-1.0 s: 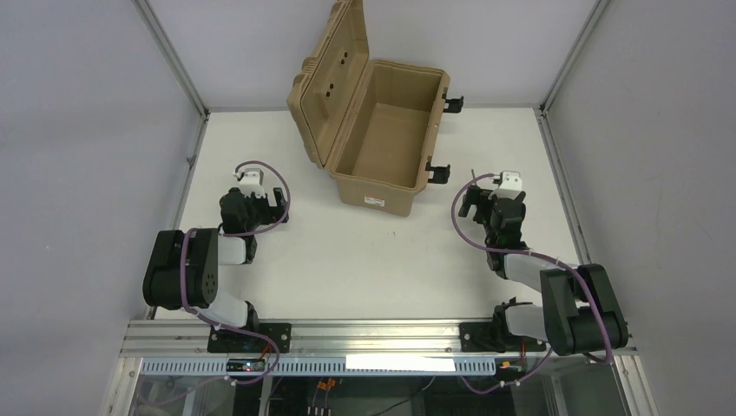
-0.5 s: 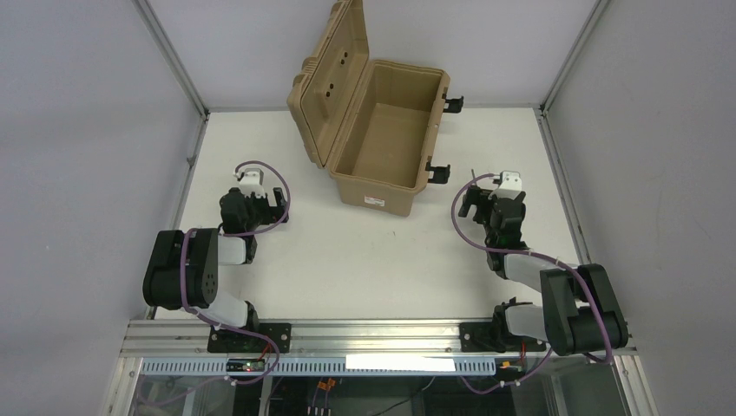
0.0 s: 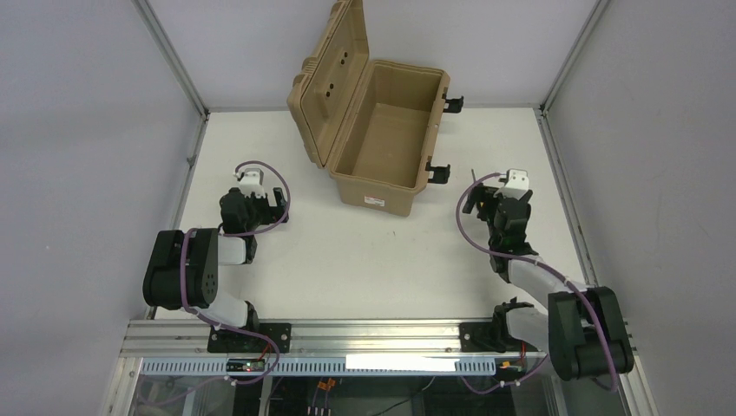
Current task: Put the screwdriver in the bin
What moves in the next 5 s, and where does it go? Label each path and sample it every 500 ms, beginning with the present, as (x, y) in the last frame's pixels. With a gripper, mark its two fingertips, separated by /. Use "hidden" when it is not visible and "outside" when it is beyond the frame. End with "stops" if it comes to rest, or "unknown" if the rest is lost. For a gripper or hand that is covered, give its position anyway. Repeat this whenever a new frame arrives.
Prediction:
black and yellow screwdriver: (478, 192) (478, 192) (478, 192) (478, 192) (478, 192) (478, 192) (478, 192) (481, 189) (497, 146) (498, 124) (450, 116)
right gripper: (466, 211)/(483, 219) (481, 172)/(502, 181) (499, 149)/(524, 157) (501, 137)/(529, 144) (485, 144)/(512, 147) (471, 175)/(497, 176) (467, 200)/(493, 202) (477, 199)/(489, 199) (493, 156)/(503, 158) (493, 134)/(504, 136) (444, 127)/(454, 129)

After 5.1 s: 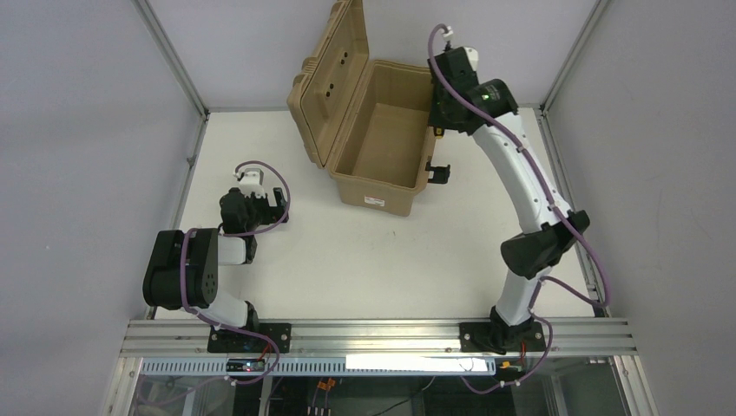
black and yellow screwdriver: (438, 115) (402, 124) (395, 143) (394, 164) stops
right gripper: (432, 126)/(443, 129) (397, 137)/(407, 138) (390, 154)/(401, 155) (390, 175)/(401, 175) (379, 178)/(401, 181) (371, 161)/(403, 164) (375, 131)/(405, 132) (386, 116)/(416, 116) (443, 113)/(470, 116) (480, 122)/(507, 127) (480, 163)/(504, 169)

